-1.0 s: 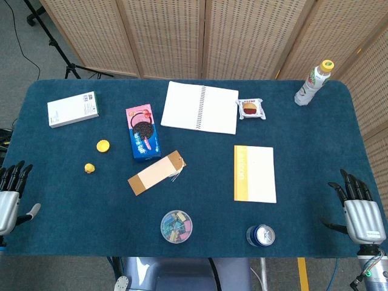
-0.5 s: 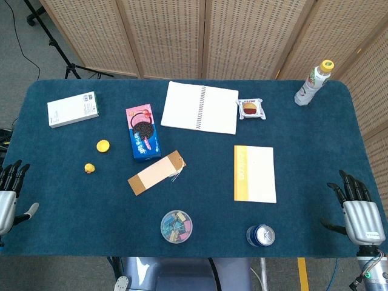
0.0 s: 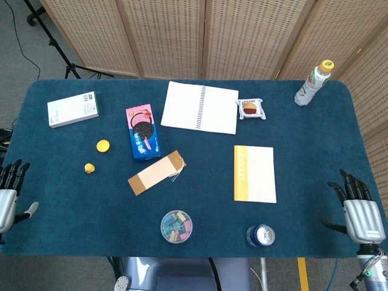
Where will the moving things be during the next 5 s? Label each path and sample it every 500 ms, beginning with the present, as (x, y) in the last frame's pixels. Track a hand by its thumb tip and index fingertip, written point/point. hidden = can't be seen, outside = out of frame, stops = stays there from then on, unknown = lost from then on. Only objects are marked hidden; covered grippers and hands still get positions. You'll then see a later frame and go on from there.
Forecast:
small yellow toy chick: (90, 168) (90, 168) (90, 168) (90, 168) (90, 168) (90, 168) (90, 168) (90, 168) (90, 167) (88, 164) (84, 150)
left robot hand: (37, 203)/(29, 163) (38, 197)/(34, 166) (42, 182)/(42, 162) (56, 171)/(56, 155) (72, 171)/(71, 156) (79, 173)/(78, 159) (85, 173)/(85, 160) (88, 172)/(88, 161) (89, 173)/(89, 162) (87, 169)/(87, 159) (84, 155)/(83, 145)

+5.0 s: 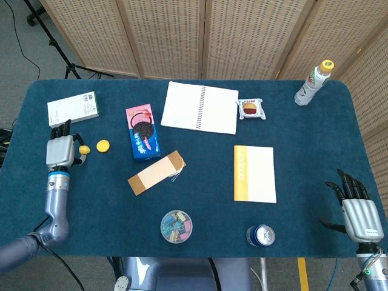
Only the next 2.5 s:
small yellow toy chick: (84, 150) (96, 146) (102, 143) (101, 147) (103, 145) (104, 145)
left robot hand: (84, 155)/(83, 145) (95, 151)/(94, 141) (101, 149)/(100, 138) (101, 153)/(99, 139) (101, 149)/(99, 130) (84, 170)/(81, 147)

